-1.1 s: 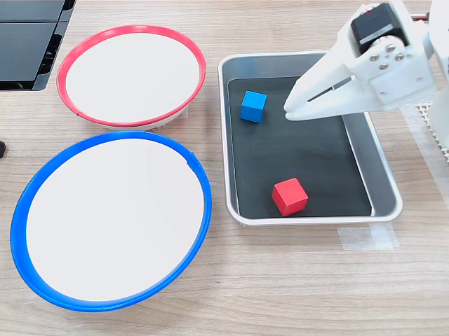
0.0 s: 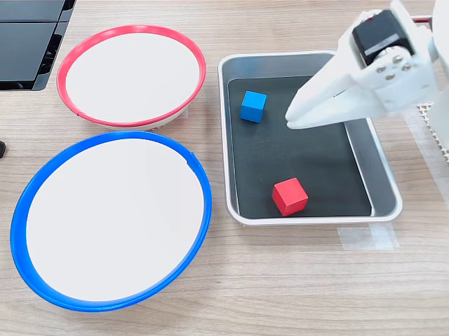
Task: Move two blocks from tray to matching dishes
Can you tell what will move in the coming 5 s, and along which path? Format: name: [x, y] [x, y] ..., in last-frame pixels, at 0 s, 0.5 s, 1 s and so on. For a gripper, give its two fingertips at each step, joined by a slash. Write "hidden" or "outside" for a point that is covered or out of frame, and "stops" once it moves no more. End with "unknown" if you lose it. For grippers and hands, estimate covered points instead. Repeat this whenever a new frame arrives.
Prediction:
red cube: [290, 197] [298, 193] [306, 189] [290, 169] [177, 84] [124, 93] [124, 93] [124, 93] hidden [124, 93] [124, 93]
blue cube: [253, 106] [253, 106] [253, 106] [253, 106] [253, 106] [253, 106] [253, 107] [257, 105] [171, 158] [124, 206] [136, 212]
white robot gripper: [287, 118]/[288, 126] [289, 144]/[297, 144] [291, 169]/[306, 162] [271, 170]/[293, 160] [160, 74]/[195, 77] [137, 47]/[184, 47] [258, 102]/[269, 80] [252, 125]/[261, 100] [151, 170]/[182, 153] [90, 178]/[136, 171] [136, 150]/[172, 149]

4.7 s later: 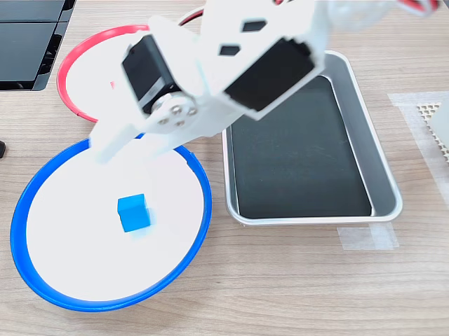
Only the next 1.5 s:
blue cube: [134, 213] [137, 212] [140, 211] [143, 211]
white robot gripper: [99, 161]/[143, 158] [161, 142]/[191, 143] [223, 123]/[239, 128] [285, 104]/[287, 113]

